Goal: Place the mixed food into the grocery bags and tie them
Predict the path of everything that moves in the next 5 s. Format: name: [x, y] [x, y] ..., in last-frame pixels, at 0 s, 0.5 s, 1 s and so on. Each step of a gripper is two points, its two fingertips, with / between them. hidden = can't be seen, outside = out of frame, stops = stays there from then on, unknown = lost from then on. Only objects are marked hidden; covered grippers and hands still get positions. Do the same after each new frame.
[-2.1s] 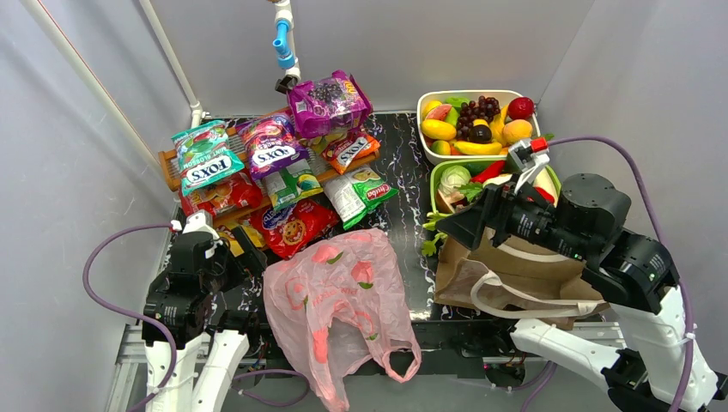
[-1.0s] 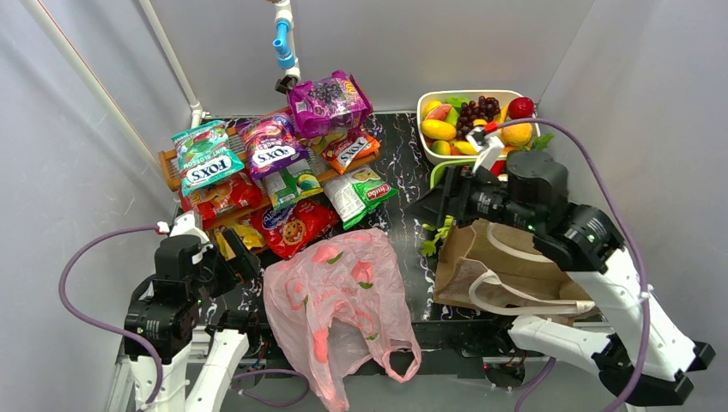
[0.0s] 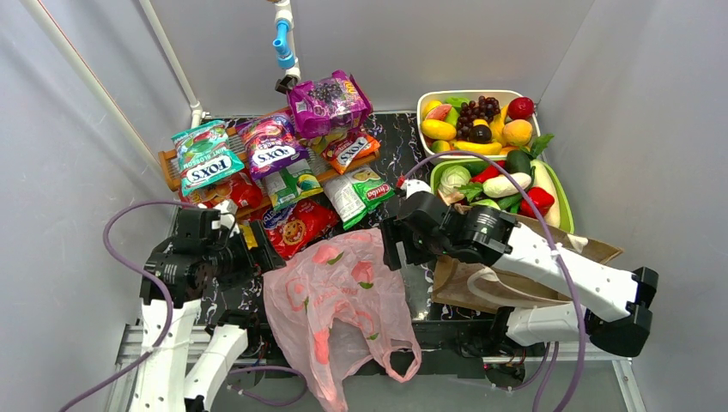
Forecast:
magenta snack bag: [329, 106] [329, 106] [329, 106] [329, 106] [329, 106] [329, 106] [327, 106] [329, 105] [338, 103] [374, 85] [502, 105]
brown tote bag: [516, 272] [528, 273] [539, 275] [539, 275] [542, 275] stops
left gripper: [262, 280]/[286, 263] [291, 282]/[302, 266] [292, 254]/[305, 236] [322, 233]/[335, 217] [314, 228]/[330, 209] [298, 242]/[316, 221] [292, 247]/[313, 225] [294, 247]/[314, 226] [301, 242]/[320, 223] [326, 231]/[340, 214] [371, 225]/[384, 207]
right gripper: [384, 263]/[409, 264] [417, 275]/[443, 272] [406, 254]/[436, 255] [428, 201]/[453, 206] [383, 135]/[407, 151] [357, 100]/[381, 117] [350, 102]/[365, 113] [352, 105]/[357, 109] [357, 97]/[360, 100] [382, 78]/[386, 81] [499, 106]/[503, 111]

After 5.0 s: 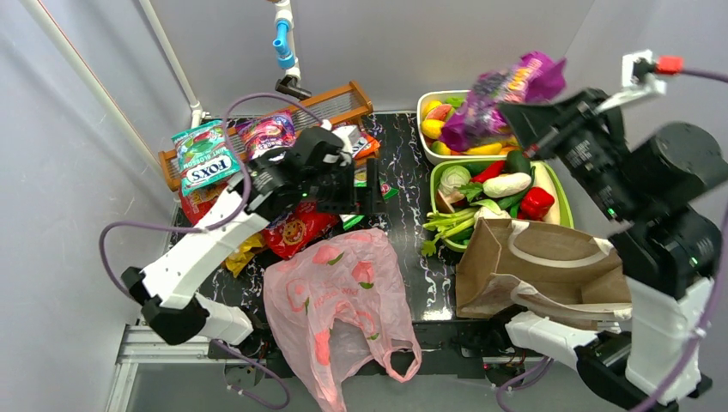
magenta snack bag: [500, 104] [558, 170] [597, 211] [600, 220] [600, 225] [585, 244] [566, 259] [540, 266] [516, 273] stops
brown tote bag: [547, 273] [546, 273] [546, 273] [546, 273] [545, 273] [537, 269] [528, 266] [515, 266] [503, 265] stops
left gripper: [370, 225]/[382, 207] [433, 225]/[454, 216] [462, 224]/[491, 231] [472, 219]/[504, 227] [476, 219]/[502, 224] [473, 224]/[486, 226] [466, 227]/[472, 229] [454, 230]/[459, 231] [442, 232]/[449, 234] [431, 226]/[457, 234] [392, 193]/[408, 187]
right gripper: [498, 105]/[502, 109] [553, 168]/[556, 173] [591, 211]/[593, 215] [595, 221]/[597, 226] [595, 227]/[597, 232] [584, 241]/[587, 245] [570, 253]/[573, 257] [552, 261]/[555, 266] [534, 266]/[539, 275] [524, 243]/[542, 280] [516, 240]/[538, 278]

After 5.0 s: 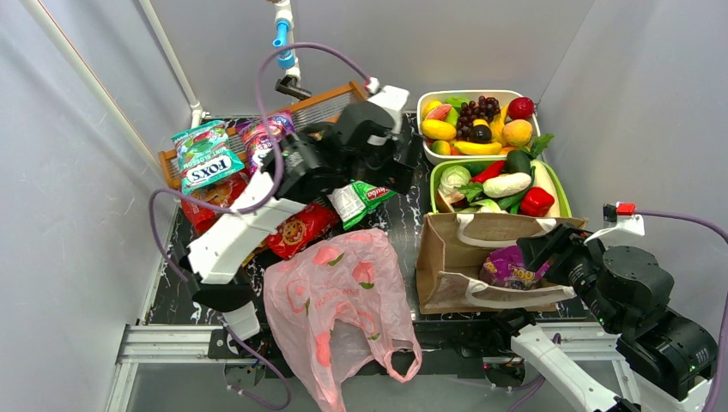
purple Fox's candy bag: [271, 143] [271, 143] [271, 144] [273, 145] [280, 143] [285, 141] [316, 131] [362, 141] [402, 161] [431, 178] [440, 182]
left gripper: [394, 193]/[409, 188] [306, 169]/[327, 160] [263, 158]/[291, 149] [260, 157]/[286, 152] [270, 157]/[283, 155] [275, 157]/[281, 155] [304, 147]/[310, 145] [351, 157]/[356, 155] [392, 177]/[396, 175] [422, 194]/[426, 192] [432, 200]/[437, 198]
right gripper: [516, 240]/[538, 278] [515, 240]/[536, 277] [514, 240]/[535, 277] [511, 239]/[533, 276] [508, 238]/[531, 274] [508, 238]/[531, 274] [505, 237]/[528, 273] [491, 237]/[514, 248] [471, 231]/[493, 217] [455, 215]/[475, 200] [452, 206]/[471, 192]

